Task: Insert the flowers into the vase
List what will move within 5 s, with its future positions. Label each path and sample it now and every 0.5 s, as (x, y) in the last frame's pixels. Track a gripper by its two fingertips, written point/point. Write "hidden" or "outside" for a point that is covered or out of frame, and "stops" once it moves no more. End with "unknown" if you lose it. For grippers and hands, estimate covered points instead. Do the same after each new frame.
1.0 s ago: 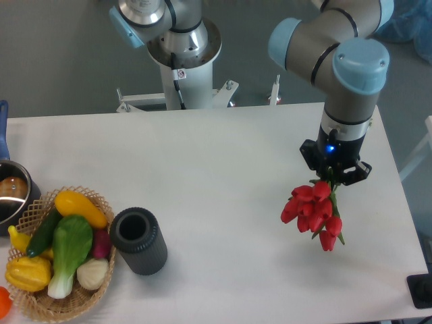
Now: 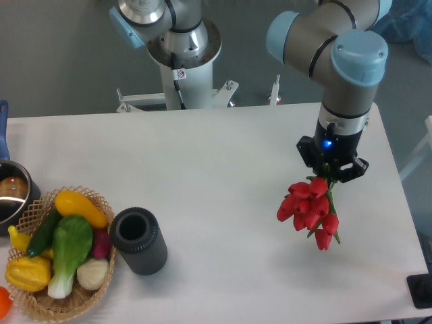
red tulip bouquet: (311, 209) (295, 217) (279, 224) (249, 214) (211, 177) (166, 149) (133, 149) (120, 162) (121, 180) (122, 197) (121, 209)
gripper: (324, 183)/(324, 183) (309, 195)/(309, 195) (284, 203)/(284, 203) (263, 207)/(263, 207) (226, 182)/(223, 179) (167, 154)/(165, 151) (141, 158)/(140, 156) (127, 171)/(126, 170) (128, 187)/(127, 186) (132, 196)/(130, 194) (132, 213)/(125, 201)

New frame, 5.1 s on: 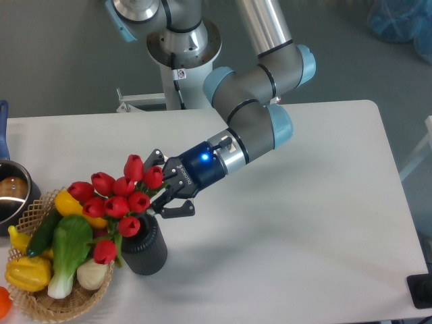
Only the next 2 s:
red tulip bouquet: (120, 211) (119, 225) stops
gripper: (133, 215)/(125, 200) (143, 227)/(128, 200) (180, 229)/(154, 194) (231, 201)/(198, 174) (312, 177)/(273, 162)

